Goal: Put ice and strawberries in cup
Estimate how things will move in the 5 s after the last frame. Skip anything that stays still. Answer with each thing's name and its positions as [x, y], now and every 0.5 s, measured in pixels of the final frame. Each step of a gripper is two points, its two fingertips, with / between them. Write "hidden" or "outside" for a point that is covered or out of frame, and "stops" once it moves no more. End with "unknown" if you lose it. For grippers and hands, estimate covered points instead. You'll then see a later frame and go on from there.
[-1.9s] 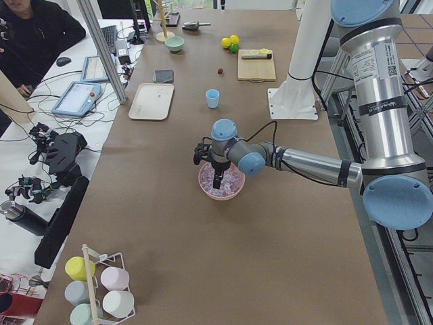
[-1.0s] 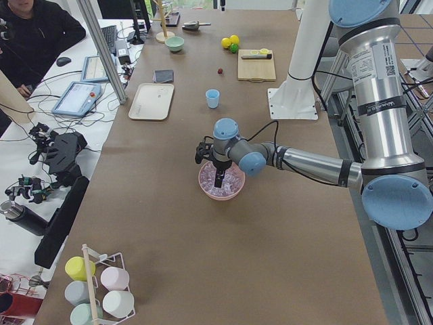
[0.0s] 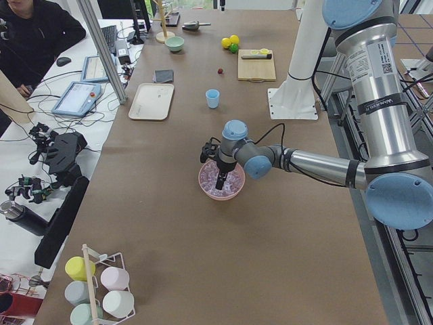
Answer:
clear ice cube: [227, 189] [227, 189] [227, 189] [227, 189] [227, 189] [227, 189] [226, 185] [224, 168] [219, 139] [217, 114] [217, 94]
robot's left gripper: [218, 189]/[224, 173] [221, 189]/[227, 175] [224, 189]/[228, 179] [225, 191]/[228, 181] [226, 191]/[229, 182] [227, 191]/[229, 185] [228, 187]/[229, 182] [224, 174]/[226, 169] [220, 145]/[221, 140] [219, 107]/[219, 103] [218, 95]/[218, 91]

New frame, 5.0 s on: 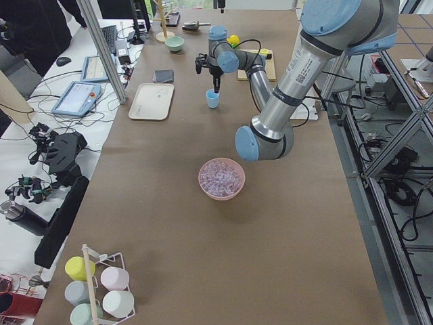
robot's left gripper: [217, 94]/[217, 91] [212, 95]/[212, 91] [216, 96]/[216, 90] [209, 104]/[211, 92] [198, 129]/[203, 117] [206, 165]/[208, 149] [217, 184]/[215, 168] [219, 181]/[217, 167] [224, 183]/[221, 171] [226, 183]/[224, 172] [227, 183]/[225, 175]

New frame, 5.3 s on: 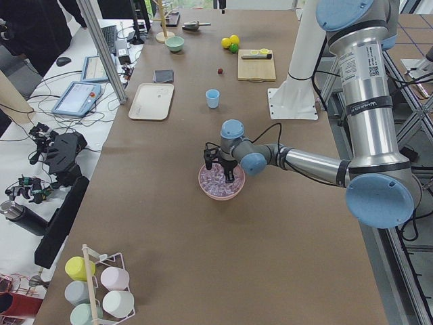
clear ice cube: [230, 182] [231, 178] [232, 174] [230, 164] [223, 137] [216, 111] [211, 92] [215, 95] hidden hidden hidden
robot's left gripper: [228, 183]/[226, 175] [228, 182]/[227, 175] [229, 175]/[228, 171] [227, 158]/[226, 154] [214, 121]/[214, 118] [213, 100]/[213, 97] [211, 93]/[211, 90] [214, 96]/[214, 88] [205, 109]/[207, 97] [200, 131]/[208, 119] [199, 152]/[202, 138]

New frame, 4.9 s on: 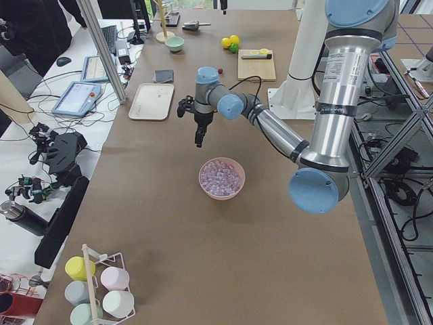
robot's left gripper: [199, 147]/[204, 134] [202, 165]/[197, 149] [205, 184]/[195, 167] [213, 184]/[201, 169] [222, 189]/[209, 175] [221, 192]/[209, 179] [221, 192]/[211, 182] [221, 193]/[212, 183] [222, 193]/[214, 184] stops

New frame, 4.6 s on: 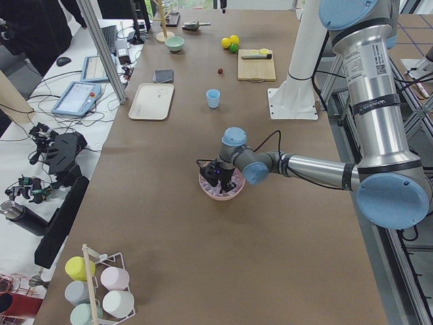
clear ice cube: [223, 192] [222, 183] [220, 173] [216, 142] [212, 106] [213, 100] [215, 97] [216, 95] hidden hidden hidden
robot's left gripper: [221, 194]/[214, 186] [220, 188]/[216, 185] [218, 175]/[215, 171] [211, 139]/[209, 135] [211, 106]/[210, 103] [211, 95]/[210, 92] [214, 95]/[214, 92] [214, 97]/[212, 87] [206, 104]/[207, 92] [196, 120]/[200, 109] [190, 140]/[197, 128]
robot's right gripper: [225, 13]/[223, 9] [225, 13]/[223, 9] [225, 13]/[224, 9] [225, 13]/[224, 9] [225, 13]/[224, 9] [226, 13]/[224, 9] [225, 13]/[224, 9] [225, 13]/[223, 9] [219, 14]/[217, 10] [211, 24]/[211, 20] [213, 50]/[213, 44]

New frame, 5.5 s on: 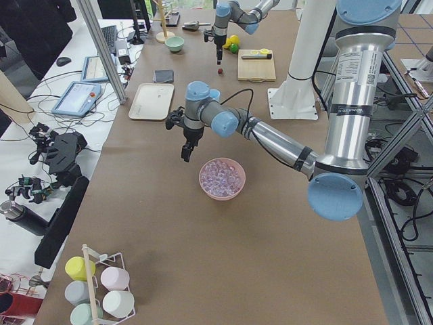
red strawberry: [221, 71] [221, 71] [221, 71] [220, 71] [219, 71] [217, 71] [216, 73] [216, 81] [215, 88] [214, 91] [214, 92]
robot's right gripper: [218, 64]/[217, 57] [220, 69]/[219, 62] [221, 71]/[220, 65] [220, 74]/[218, 68] [218, 71]/[218, 68] [215, 67]/[215, 65] [213, 74]/[213, 71] [213, 83]/[213, 80] [212, 88]/[213, 85] [211, 91]/[211, 88] [210, 91]/[211, 83]

